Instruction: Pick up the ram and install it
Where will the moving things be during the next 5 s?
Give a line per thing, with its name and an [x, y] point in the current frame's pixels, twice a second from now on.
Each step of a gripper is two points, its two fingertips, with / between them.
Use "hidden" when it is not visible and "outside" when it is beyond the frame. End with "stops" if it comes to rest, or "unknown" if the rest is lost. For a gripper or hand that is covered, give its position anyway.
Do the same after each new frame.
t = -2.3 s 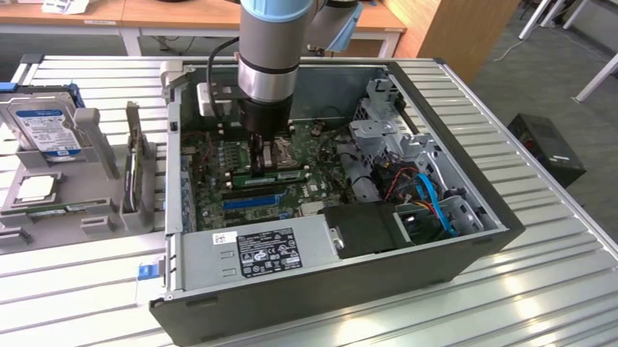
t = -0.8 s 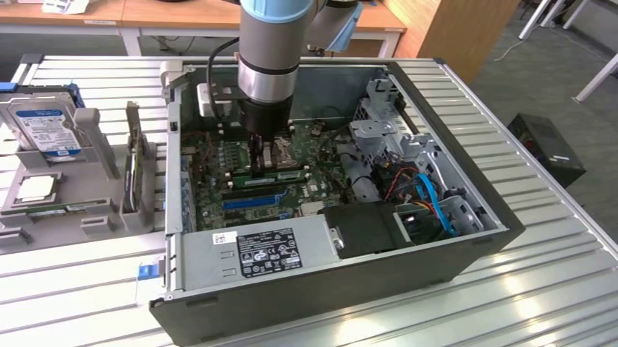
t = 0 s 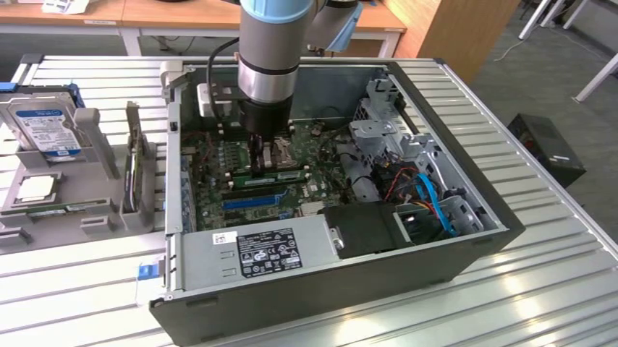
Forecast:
black robot gripper: [258, 177]/[258, 174] [258, 176]/[258, 174] [258, 175]/[258, 173] [258, 174]/[258, 172] [258, 173]/[258, 171] [258, 170]/[258, 167] [258, 166]/[258, 163] [259, 162]/[259, 159] [259, 158]/[259, 155] [260, 153]/[260, 150] [260, 148]/[260, 145]

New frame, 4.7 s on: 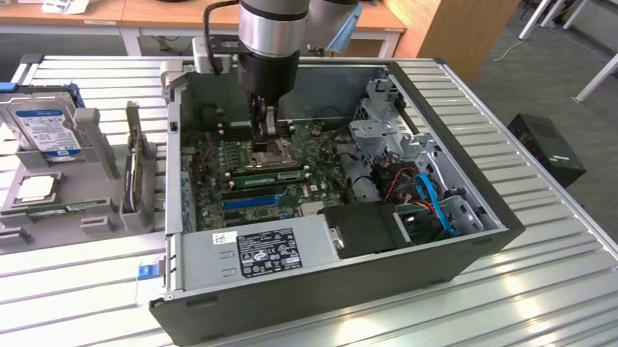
black robot gripper: [260, 151]/[260, 148] [260, 146]/[260, 143] [261, 141]/[261, 138] [261, 136]/[261, 134] [261, 132]/[261, 129] [262, 128]/[262, 125] [262, 127]/[262, 124] [262, 126]/[262, 123] [266, 126]/[266, 123] [270, 126]/[270, 123] [274, 125]/[274, 122]

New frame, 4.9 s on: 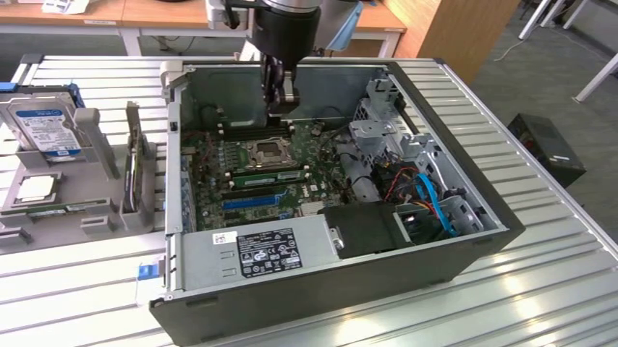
black robot gripper: [273, 125]/[273, 122] [277, 125]/[277, 122] [282, 125]/[282, 122] [286, 125]/[286, 122] stops

